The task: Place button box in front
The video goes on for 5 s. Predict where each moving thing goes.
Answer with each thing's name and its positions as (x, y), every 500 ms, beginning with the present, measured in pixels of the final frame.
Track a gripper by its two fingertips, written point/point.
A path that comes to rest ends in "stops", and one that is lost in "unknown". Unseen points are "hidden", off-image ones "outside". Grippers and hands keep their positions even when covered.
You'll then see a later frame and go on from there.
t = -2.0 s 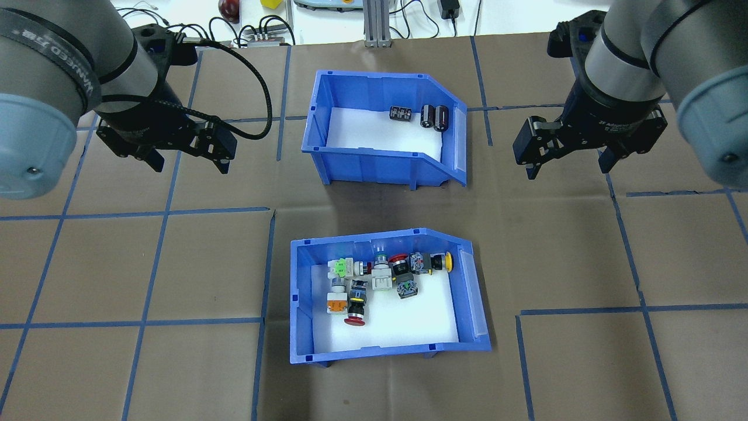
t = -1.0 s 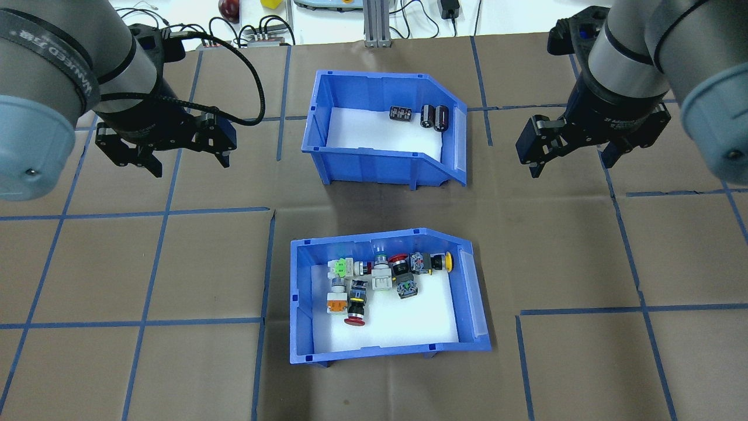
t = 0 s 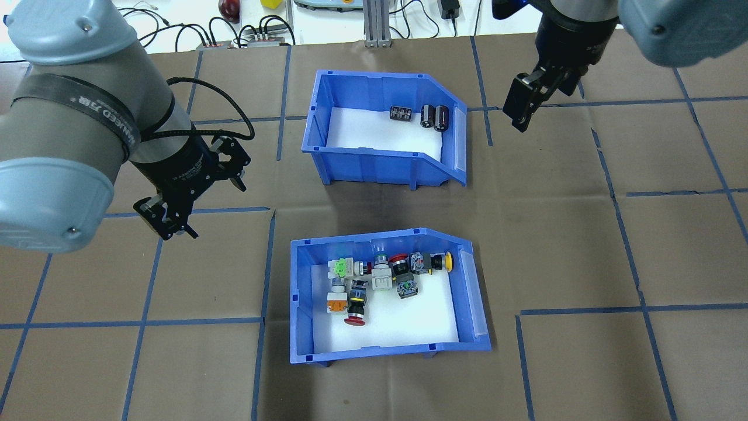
blue bin with push buttons: (388, 296) (388, 296) (388, 296) (388, 296) (388, 296) (390, 299) (396, 295) (377, 268) (334, 227) (326, 183) (350, 134)
blue bin with black capacitors: (386, 130) (386, 130) (386, 130) (386, 130) (386, 130) (386, 130) (386, 124) (405, 92) (488, 71) (566, 81) (602, 130)
robot's left gripper: (194, 230)/(238, 189) (271, 282)/(298, 229) (341, 344)/(347, 285) (356, 368)/(354, 310) (364, 372)/(360, 329) (370, 362)/(370, 361) (380, 359)/(380, 359) (356, 330)/(356, 330) (311, 288)/(311, 288) (305, 232)/(305, 232) (329, 177)/(329, 176)
robot's right gripper: (520, 128)/(565, 95) (473, 120)/(491, 77) (404, 125)/(412, 82) (362, 151)/(367, 111) (363, 165)/(367, 128) (364, 163)/(366, 147) (365, 153)/(365, 147) (386, 120)/(386, 114) (467, 91)/(467, 85) (561, 104)/(559, 99) (607, 159)/(605, 153)

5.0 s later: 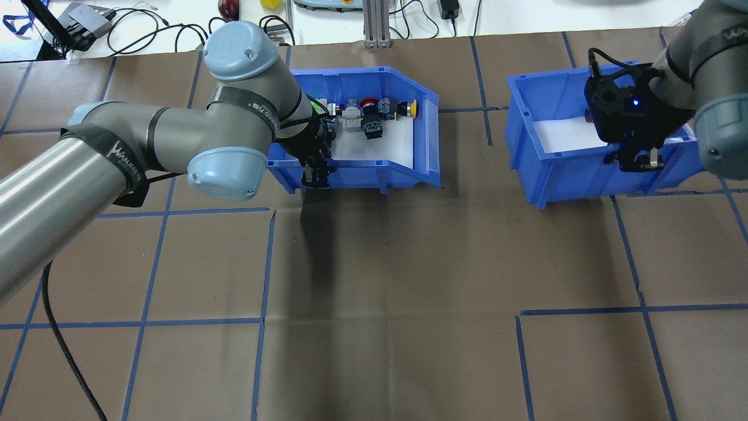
blue bin with push buttons: (352, 130) (367, 120) (368, 125) stops
blue bin with black capacitors: (605, 134) (609, 154) (608, 159) (608, 161) (604, 174) (584, 202) (537, 223) (498, 238) (460, 245) (418, 244) (418, 239)
robot's left gripper: (331, 173)/(331, 172) (349, 154)/(350, 152) (351, 162)/(352, 148) (350, 172)/(350, 135) (319, 157)/(333, 115) (251, 147)/(302, 117) (205, 147)/(268, 143) (187, 165)/(249, 166) (191, 172)/(252, 172) (186, 170)/(247, 170) (184, 169)/(246, 169)
robot's right gripper: (609, 163)/(606, 158) (613, 192)/(611, 186) (612, 196)/(610, 190) (612, 197)/(611, 190) (609, 212)/(607, 205) (587, 245)/(586, 238) (532, 269)/(531, 260) (490, 290)/(489, 280) (446, 294)/(446, 285) (398, 292)/(398, 283) (399, 296)/(398, 273)

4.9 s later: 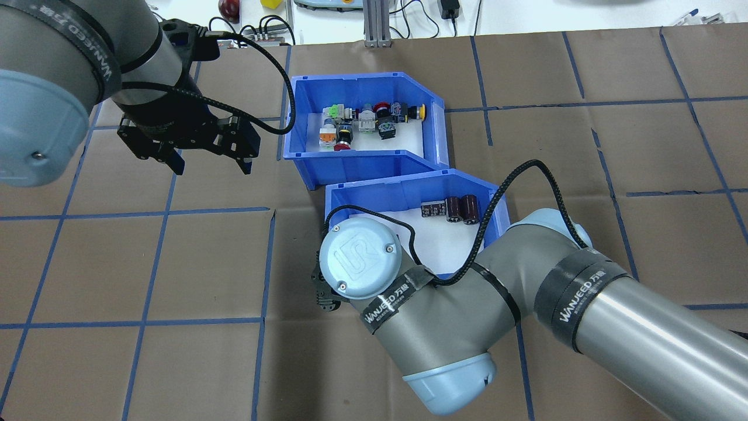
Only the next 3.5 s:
robot's left gripper: (185, 169)/(246, 169) (183, 169)/(245, 168) (170, 167)/(231, 164) stops
robot's right gripper: (398, 290)/(398, 278) (399, 310)/(397, 258) (409, 309)/(408, 254) (448, 282)/(456, 225) (476, 229)/(504, 180) (511, 193)/(564, 168) (529, 190)/(596, 190) (527, 186)/(593, 190)

